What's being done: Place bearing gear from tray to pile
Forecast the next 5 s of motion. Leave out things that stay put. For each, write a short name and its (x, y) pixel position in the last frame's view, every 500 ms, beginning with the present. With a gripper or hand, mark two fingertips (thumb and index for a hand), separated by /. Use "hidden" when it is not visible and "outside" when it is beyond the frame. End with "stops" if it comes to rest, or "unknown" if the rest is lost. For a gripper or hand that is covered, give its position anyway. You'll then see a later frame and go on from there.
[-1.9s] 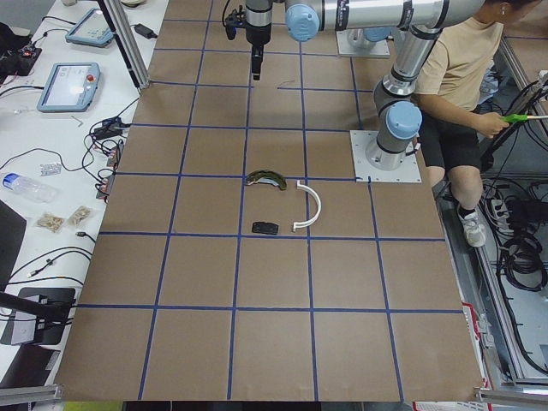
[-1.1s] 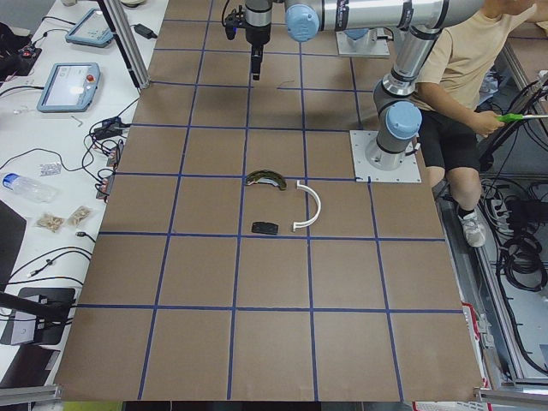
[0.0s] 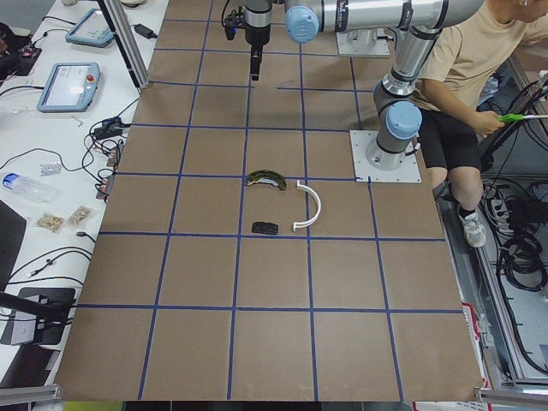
hand on the left: (502, 117)/(503, 125) (512, 114)/(513, 123) (522, 110)/(522, 121) (529, 108)/(528, 119) outside outside outside outside outside (534, 99)/(530, 109) (521, 98)/(518, 108)
robot's left gripper: (256, 82)/(257, 64) (256, 82)/(257, 65) (255, 82)/(257, 65) (255, 83)/(257, 66) (255, 83)/(257, 66) (255, 83)/(257, 65) (255, 83)/(257, 66) (255, 83)/(257, 66) (255, 83)/(257, 66) (256, 91)/(257, 74) (254, 97)/(255, 81)
robot's right gripper: outside outside outside outside outside outside (238, 41)/(238, 38) (255, 81)/(255, 77) (261, 92)/(263, 87) (240, 47)/(244, 36) outside

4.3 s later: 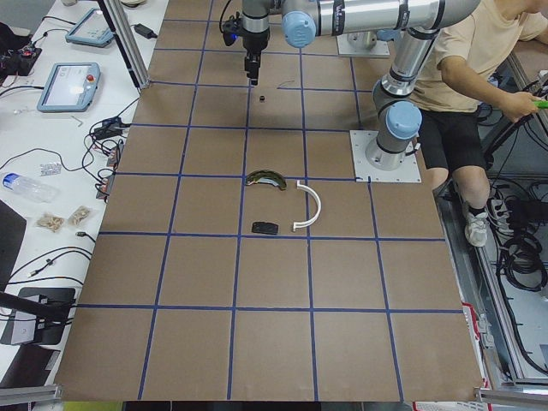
small black bearing gear: (262, 98) (262, 98) (262, 98) (262, 98) (262, 98) (260, 98) (256, 97) (251, 109) (244, 139) (237, 169) (236, 188)
hand on the left: (540, 99)/(537, 110) (527, 99)/(524, 109) (515, 98)/(511, 108) outside outside outside outside outside outside outside outside
robot's left gripper: (255, 86)/(257, 69) (253, 97)/(255, 80) (256, 97)/(257, 81) (260, 98)/(261, 84) (260, 103)/(262, 89) (261, 105)/(262, 95) (259, 101)/(260, 98) (242, 99)/(243, 95) (227, 126)/(228, 122) (234, 171)/(235, 166) (246, 196)/(248, 191)
robot's right gripper: (250, 77)/(254, 67) (236, 17)/(239, 6) outside outside outside outside outside outside outside outside outside

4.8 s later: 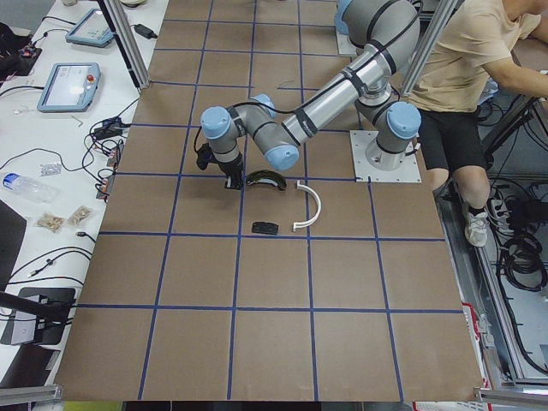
small black bearing gear: (233, 187) (242, 190) (250, 194) (256, 197) (258, 198) stops
small black bearing gear: hidden hidden (237, 27) hidden hidden hidden hidden hidden (262, 96) stops
robot's left gripper: (241, 192)/(243, 186) (254, 196)/(255, 190) (259, 196)/(260, 191) (260, 200)/(262, 190) (253, 200)/(257, 180) (240, 171)/(246, 150) (237, 127)/(242, 108) (246, 99)/(250, 82) (255, 99)/(259, 84) (260, 103)/(264, 88) (259, 105)/(263, 92)
robot's right gripper: outside outside (238, 23)/(237, 20) (249, 62)/(249, 58) (263, 88)/(263, 85) (257, 89)/(258, 80) (233, 49)/(236, 37) (239, 2)/outside outside stops

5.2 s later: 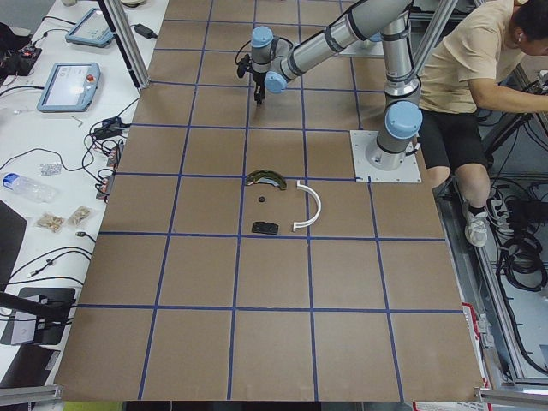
small black bearing gear: (262, 96) (259, 98) (245, 118) (230, 139) (229, 168) (245, 195) (253, 201) (260, 206) stops
hand on the left: outside outside outside outside outside (491, 99)/(488, 111) (469, 107)/(464, 118) (450, 114)/(444, 125) stops
hand on the right: outside outside outside outside outside outside outside (471, 39)/(465, 45) (480, 52)/(470, 61) (488, 66)/(475, 76) (493, 50)/(493, 51)
robot's left gripper: (260, 104)/(262, 94) (258, 100)/(259, 97) (238, 96)/(239, 92) (222, 120)/(223, 115) (232, 167)/(232, 161) (250, 197)/(251, 191) (260, 205)/(260, 200) (264, 205)/(264, 199) (264, 206)/(264, 200) (263, 207)/(263, 201) (262, 211)/(263, 194)

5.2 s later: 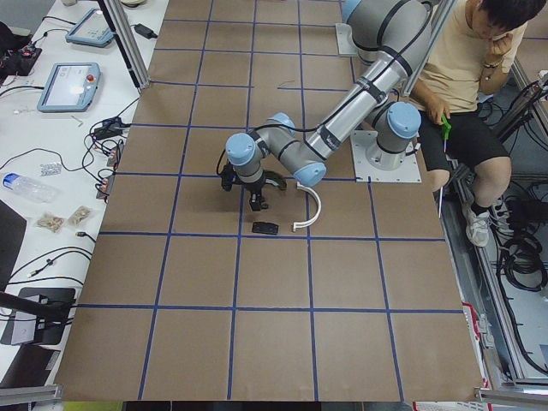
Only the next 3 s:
hand on the right: (495, 38)/(503, 32) (494, 41)/(500, 37) (493, 45)/(496, 41) (491, 47)/(491, 47) (488, 48)/(484, 53) (486, 48)/(479, 56) (486, 46)/(479, 54)
robot's left gripper: (261, 209)/(262, 187) (240, 169)/(244, 147) (235, 114)/(238, 93) (246, 88)/(249, 70) (252, 80)/(255, 63) stops

